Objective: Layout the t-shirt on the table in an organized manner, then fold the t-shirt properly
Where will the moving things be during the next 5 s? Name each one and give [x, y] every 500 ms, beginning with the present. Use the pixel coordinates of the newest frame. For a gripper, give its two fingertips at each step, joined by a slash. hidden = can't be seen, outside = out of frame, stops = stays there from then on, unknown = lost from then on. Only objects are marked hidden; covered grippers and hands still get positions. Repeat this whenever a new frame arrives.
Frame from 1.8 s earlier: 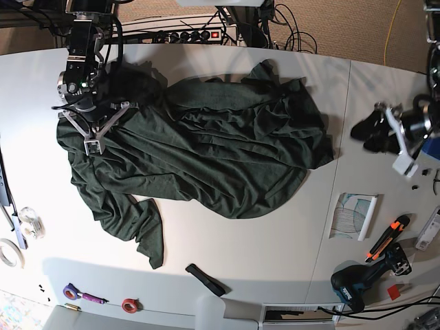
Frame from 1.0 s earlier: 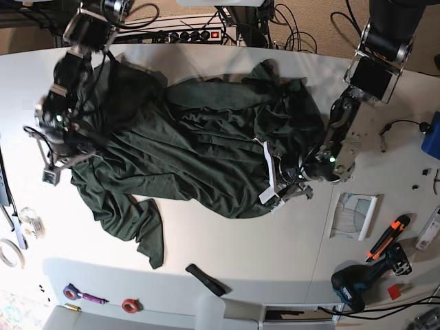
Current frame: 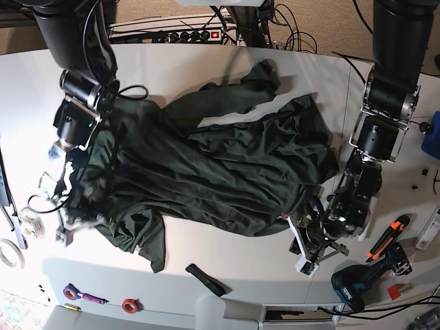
dark green long-sleeved t-shirt: [207, 168] [202, 168] [198, 168] [198, 168] [199, 166] [200, 164] stops
robot's left gripper: [293, 255]/[293, 255] [288, 225]/[279, 220] [296, 167]/[293, 164] [279, 143]/[278, 143] [306, 147]/[305, 147] [330, 155]/[330, 155] [316, 173]/[305, 162] [282, 140]/[273, 123] [223, 106]/[213, 84] [200, 98]/[193, 77] [184, 80]/[184, 78]
robot's right gripper: [103, 218]/[101, 217] [108, 219]/[101, 219] [150, 125]/[142, 129] [98, 115]/[98, 115] [96, 110]/[95, 110] [81, 105]/[81, 105] [72, 110]/[65, 110] [70, 155]/[60, 155] [119, 184]/[109, 185] [132, 173]/[124, 174] [125, 177]/[116, 178]

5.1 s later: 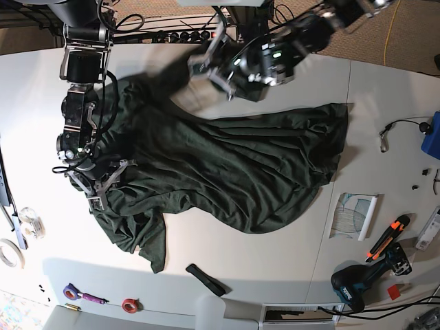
robot's left gripper: [191, 57]/[191, 55] [186, 44]/[186, 41] [185, 45]/[185, 43] [187, 48]/[187, 45] [186, 47]/[186, 45] [191, 63]/[191, 61] [191, 63]/[191, 60] [214, 89]/[213, 87] [259, 122]/[246, 96] [253, 76]/[241, 51] [249, 73]/[240, 54]
robot's right gripper: [121, 179]/[111, 180] [106, 191]/[97, 192] [90, 227]/[89, 227] [75, 138]/[75, 138] [76, 159]/[76, 159] [82, 177]/[81, 177] [84, 203]/[84, 203] [114, 124]/[113, 124] [107, 127]/[106, 127] stops

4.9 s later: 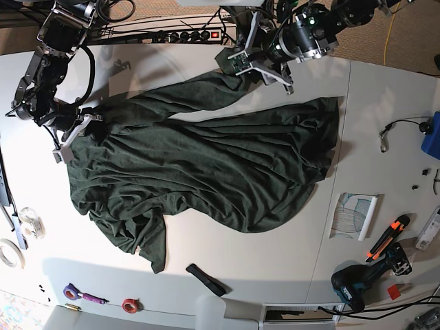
dark green long-sleeved t-shirt: [198, 163] [199, 163] [199, 162] [198, 160] [197, 160] [198, 159] [202, 156] [202, 155] [202, 155] [205, 156] [216, 164]
robot's left gripper: [245, 75]/[236, 55] [255, 74]/[254, 71] [311, 95]/[309, 92] [320, 118]/[311, 103] [289, 138]/[289, 138] [281, 140]/[280, 140] [293, 128]/[293, 128] [275, 158]/[274, 157] [250, 202]/[249, 202] [256, 218]/[256, 218] [316, 233]/[315, 233]
robot's right gripper: [106, 127]/[106, 127] [106, 127]/[106, 127] [106, 127]/[105, 127] [104, 127]/[103, 127] [70, 145]/[70, 145] [118, 135]/[118, 135] [99, 110]/[99, 110] [109, 127]/[109, 127] [109, 168]/[109, 168] [105, 164]/[104, 164] [104, 178]/[104, 178]

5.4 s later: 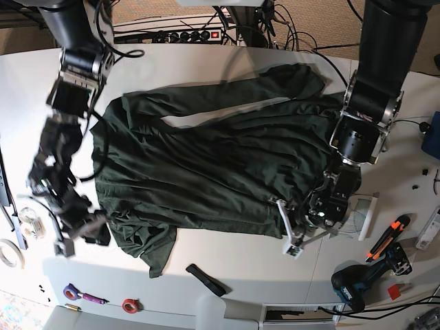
robot's left gripper: [292, 230]/[288, 228] [282, 225]/[278, 223] [280, 224]/[277, 222] [279, 222]/[275, 220] [279, 222]/[275, 220] [266, 251]/[262, 249] [284, 185]/[278, 180] [314, 129]/[309, 124] [324, 176]/[313, 165] [336, 209]/[323, 200] [321, 195]/[309, 188]
robot's right gripper: [110, 234]/[100, 233] [128, 236]/[127, 236] [102, 246]/[102, 246] [116, 216]/[116, 216] [107, 251]/[106, 251] [71, 253]/[70, 253] [109, 158]/[109, 158] [99, 126]/[99, 126] [81, 127]/[81, 127] stops

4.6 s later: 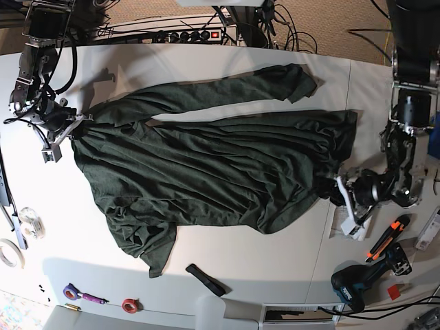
robot's left gripper: [331, 205]/[318, 197] [317, 192]/[312, 189] [324, 197]/[324, 197] [320, 140]/[320, 140] [316, 89]/[316, 89] [326, 119]/[315, 100] [327, 130]/[317, 114] [329, 127]/[319, 112] [321, 127]/[311, 113] [323, 152]/[322, 151] [329, 242]/[328, 241]

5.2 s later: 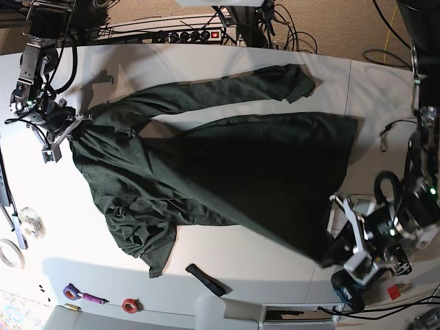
dark green long-sleeved t-shirt: [219, 169] [216, 166] [211, 164] [207, 166] [202, 169] [197, 172] [197, 167] [197, 162] stops
robot's left gripper: [325, 265]/[324, 264] [346, 226]/[345, 225] [341, 131]/[341, 129] [309, 268]/[308, 266] outside [326, 235]/[325, 234] [325, 136]/[324, 135] [341, 149]/[341, 148] [341, 128]/[338, 123] [336, 172]/[325, 157] [415, 218]/[401, 207]
robot's right gripper: [79, 128]/[79, 128] [81, 129]/[80, 129] [85, 130]/[85, 130] [85, 130]/[85, 130] [86, 131]/[85, 131] [86, 131]/[85, 131] [86, 131]/[85, 131] [85, 131]/[84, 131] [85, 131]/[84, 131] [70, 145]/[57, 145] [75, 108]/[66, 104]

